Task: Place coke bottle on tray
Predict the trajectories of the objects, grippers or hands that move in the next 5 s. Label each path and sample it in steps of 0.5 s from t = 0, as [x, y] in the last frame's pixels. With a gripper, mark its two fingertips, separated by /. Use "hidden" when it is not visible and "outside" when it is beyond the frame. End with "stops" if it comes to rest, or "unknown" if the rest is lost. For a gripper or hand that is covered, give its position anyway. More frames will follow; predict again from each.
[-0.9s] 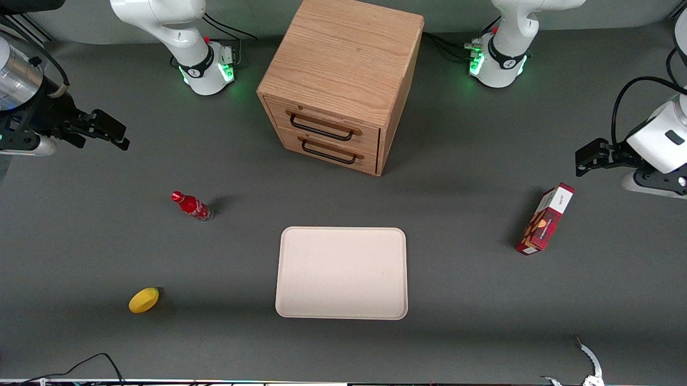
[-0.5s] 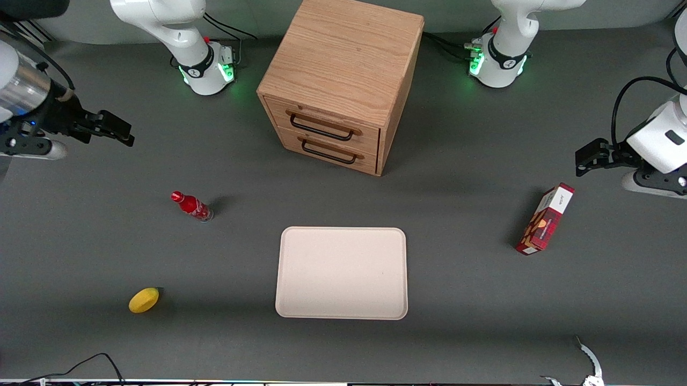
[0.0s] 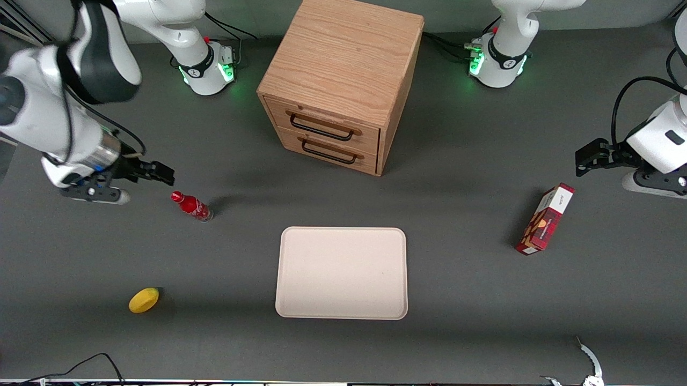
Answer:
red coke bottle: [193, 207] [193, 207] [194, 207] [191, 206] [166, 191] [186, 195] [230, 235] [274, 274] [290, 287] stops
left gripper: [172, 183]/[174, 173] [178, 194]/[185, 185] [182, 202]/[192, 195] [172, 198]/[179, 194] [139, 184]/[146, 179] [157, 189]/[163, 183] [209, 231]/[217, 224] [262, 273]/[270, 265] [249, 255]/[256, 246] [201, 205]/[207, 194] [165, 167]/[170, 154]

